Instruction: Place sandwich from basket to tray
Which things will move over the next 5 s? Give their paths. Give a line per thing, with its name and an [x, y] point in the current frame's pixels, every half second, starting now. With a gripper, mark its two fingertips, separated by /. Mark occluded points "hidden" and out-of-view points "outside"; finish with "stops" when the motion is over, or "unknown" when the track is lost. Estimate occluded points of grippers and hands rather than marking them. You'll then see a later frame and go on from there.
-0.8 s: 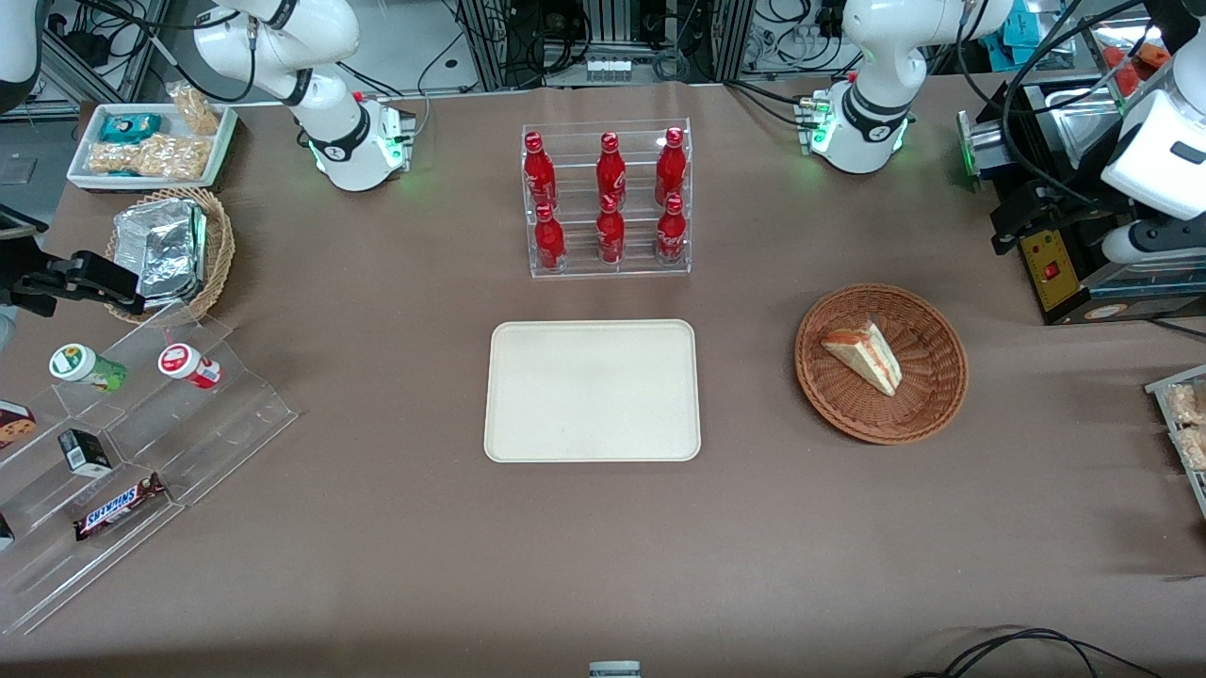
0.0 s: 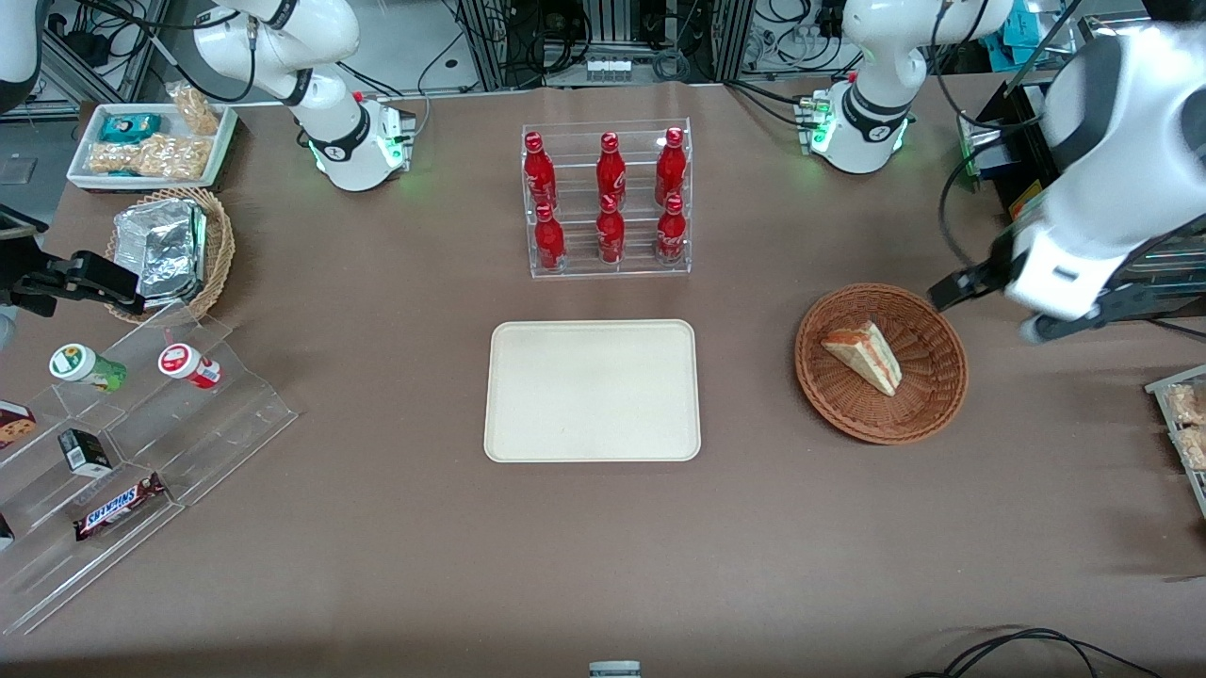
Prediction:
triangular sandwich: [865, 356] [865, 356] [865, 356] [865, 356] [837, 356] [737, 354] [637, 353] [601, 372] [599, 389] stops
right gripper: [937, 290]/[944, 307] [902, 322]/[912, 335] [870, 349]/[885, 361] [861, 355]/[881, 368] [831, 355]/[854, 367] [728, 351]/[753, 358] [625, 348]/[653, 349] [587, 370]/[616, 370] [642, 380]/[673, 383] [782, 351]/[816, 363] [908, 323]/[943, 342]

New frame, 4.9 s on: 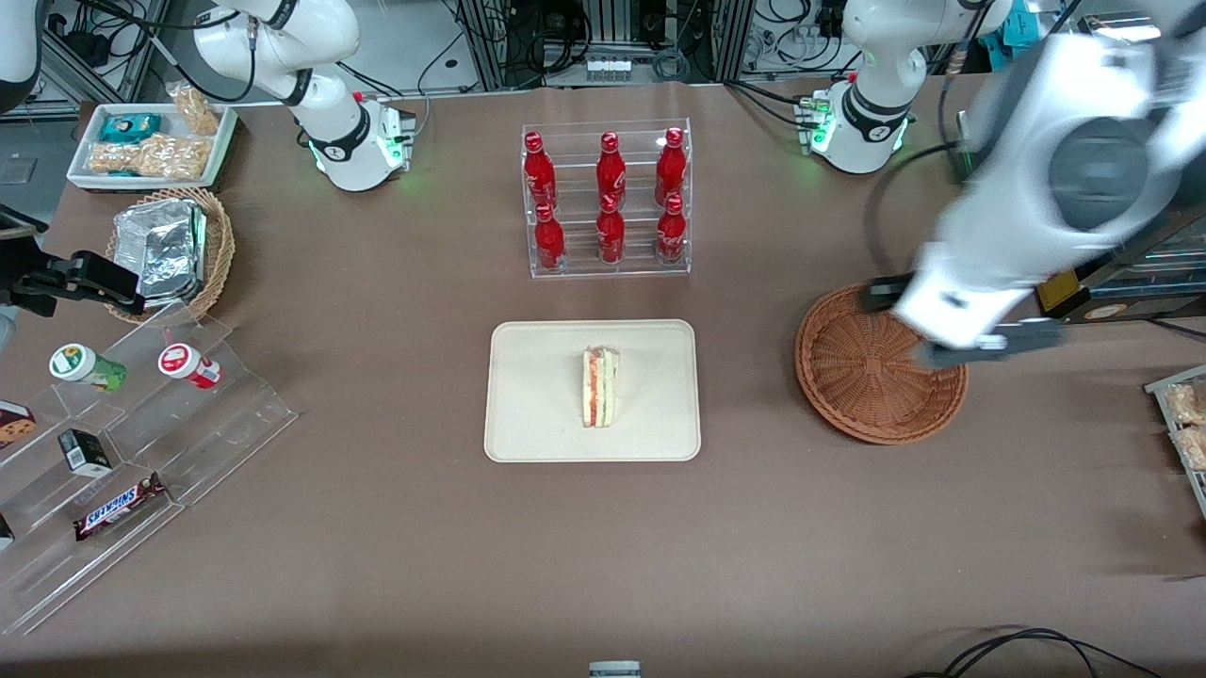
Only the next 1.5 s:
right gripper: [893, 328]/[929, 347] [966, 304]/[998, 323] [1038, 281]/[1067, 299] [1093, 264]/[1119, 281]

